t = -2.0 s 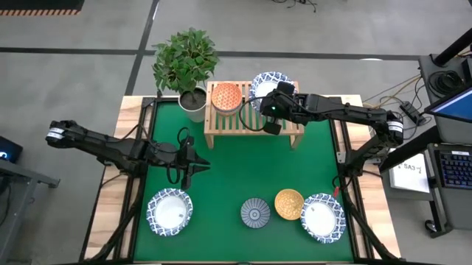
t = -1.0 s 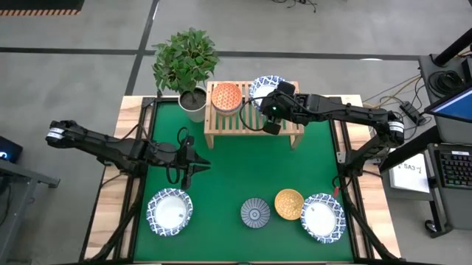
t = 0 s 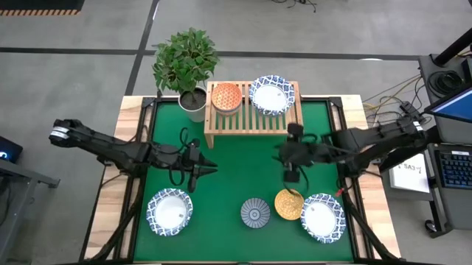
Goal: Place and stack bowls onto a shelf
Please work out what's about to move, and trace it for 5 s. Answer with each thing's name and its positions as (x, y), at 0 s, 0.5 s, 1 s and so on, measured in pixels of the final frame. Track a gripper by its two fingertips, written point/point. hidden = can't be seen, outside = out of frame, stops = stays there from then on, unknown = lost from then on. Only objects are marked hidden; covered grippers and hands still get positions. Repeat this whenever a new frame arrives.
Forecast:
gray striped bowl: (255, 213) (255, 213) (255, 213) (255, 213) (255, 213) (255, 213) (253, 216) (246, 182) (230, 119) (225, 96) (225, 94)
robot's left gripper: (218, 167)/(218, 170) (233, 183)/(233, 186) (237, 189)/(237, 193) (242, 187)/(243, 195) (248, 196)/(250, 204) (249, 200)/(250, 204) (249, 202)/(249, 203) (241, 170)/(241, 170) (219, 105)/(219, 105) (213, 87)/(213, 87) (212, 85)/(213, 85)
robot's right gripper: (272, 157)/(272, 149) (276, 179)/(276, 173) (285, 175)/(284, 170) (290, 173)/(289, 168) stops

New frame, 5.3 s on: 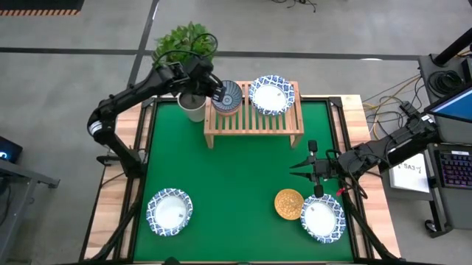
robot's left gripper: (214, 87)/(215, 87) (214, 87)/(215, 87) (211, 85)/(216, 87) (215, 96)/(221, 100) (216, 120)/(218, 124) (220, 116)/(220, 116) (221, 110)/(221, 110) (221, 111)/(221, 111) (228, 138)/(228, 138) (214, 186)/(214, 186) (195, 214)/(197, 216)
robot's right gripper: (290, 172)/(289, 169) (290, 172)/(289, 169) (290, 172)/(289, 169) (290, 172)/(289, 169) (290, 172)/(289, 169) (290, 172)/(289, 168) (290, 172)/(289, 169) (290, 172)/(289, 169) (290, 172)/(289, 168) (288, 172)/(288, 169) (281, 178)/(280, 174)

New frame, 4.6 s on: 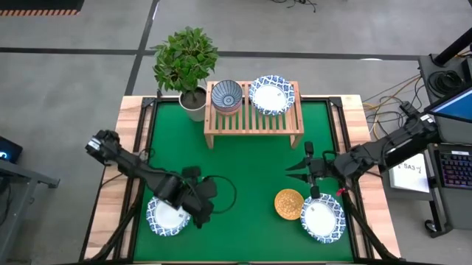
blue patterned plate: (170, 212) (170, 212) (170, 212) (168, 212) (175, 212) (224, 187) (254, 141) (273, 105) (275, 90) stops
robot's left gripper: (209, 194)/(209, 194) (192, 214)/(196, 218) (186, 212)/(193, 217) (186, 214)/(190, 217) (188, 223)/(188, 223) (222, 208)/(222, 208) (246, 163)/(246, 163) (265, 126)/(265, 126) (270, 109)/(270, 109) (273, 107)/(273, 107) (271, 105)/(271, 105)
robot's right gripper: (286, 174)/(285, 171) (281, 178)/(280, 175) (281, 178)/(281, 175) (281, 178)/(281, 175) (284, 178)/(283, 174) (287, 178)/(287, 175) (289, 179)/(288, 175) (291, 180)/(290, 177) stops

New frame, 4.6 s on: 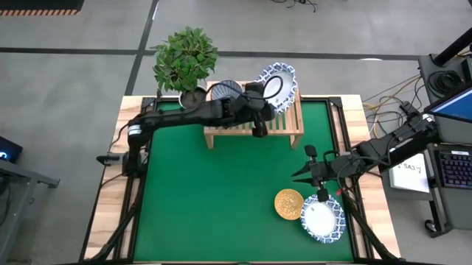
robot's left gripper: (272, 106)/(272, 106) (271, 104)/(271, 106) (269, 101)/(271, 107) (279, 108)/(280, 115) (279, 107)/(280, 107) (274, 107)/(274, 107) (279, 103)/(279, 103) (273, 105)/(273, 105) (268, 129)/(268, 129) (255, 157)/(255, 157) (241, 170)/(241, 170)
robot's right gripper: (293, 180)/(292, 177) (293, 180)/(292, 176) (293, 180)/(292, 176) (293, 180)/(292, 176) (293, 180)/(292, 176) (293, 180)/(292, 176) (293, 179)/(292, 176) (293, 179)/(292, 176) (293, 179)/(292, 176) (284, 185)/(284, 182) (283, 195)/(282, 192)

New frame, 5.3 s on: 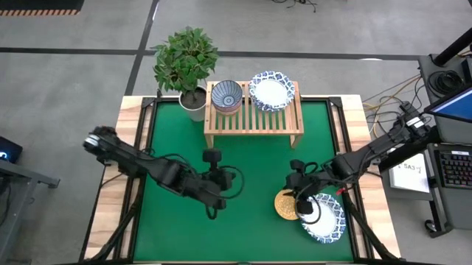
yellow bowl: (289, 204) (289, 204) (288, 202) (268, 199) (240, 146) (234, 85) (230, 90) stops
blue patterned plate: (323, 218) (323, 218) (322, 216) (313, 216) stops
robot's left gripper: (236, 174)/(236, 174) (225, 168)/(225, 168) (224, 167)/(224, 167) (221, 155)/(221, 155) (210, 131)/(210, 131) (211, 119)/(211, 119) (208, 110)/(208, 110) (208, 109)/(208, 109) (211, 116)/(211, 116) (212, 122)/(212, 122) (213, 120)/(213, 120)
robot's right gripper: (283, 195)/(282, 191) (283, 197)/(282, 188) (280, 190)/(280, 188) (267, 184)/(267, 184) (244, 129)/(244, 129) (243, 74)/(244, 74) (238, 78)/(238, 78) (238, 80)/(241, 77) (243, 85)/(245, 82) (237, 111)/(237, 111) (236, 104)/(236, 104)

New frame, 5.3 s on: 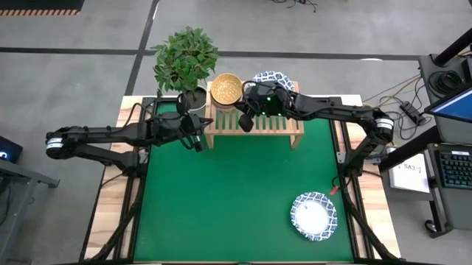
gray striped bowl: (226, 92) (226, 92) (227, 92) (228, 92) (231, 91) (232, 91) (232, 91) (237, 88) stops
yellow bowl: (226, 89) (226, 89) (227, 89) (228, 89) (231, 88) (232, 88) (232, 88) (237, 85) stops
orange patterned bowl: (226, 96) (226, 96) (226, 96) (227, 96) (229, 95) (230, 94) (231, 94) (235, 91) stops
robot's left gripper: (213, 120)/(213, 120) (204, 104)/(204, 104) (208, 95)/(208, 95) (210, 95)/(210, 95) (213, 97)/(213, 97) (218, 104)/(218, 104) (212, 97)/(212, 97) (220, 98)/(220, 98) (213, 104)/(213, 104) (218, 138)/(218, 138) (218, 158)/(218, 158)
robot's right gripper: (235, 104)/(235, 104) (236, 105)/(236, 105) (237, 107)/(237, 107) (237, 106)/(237, 106) (237, 107)/(237, 107) (237, 106)/(237, 106) (243, 103)/(243, 103) (243, 103)/(243, 103) (244, 106)/(244, 106) (257, 151)/(257, 151) (283, 197)/(286, 195)

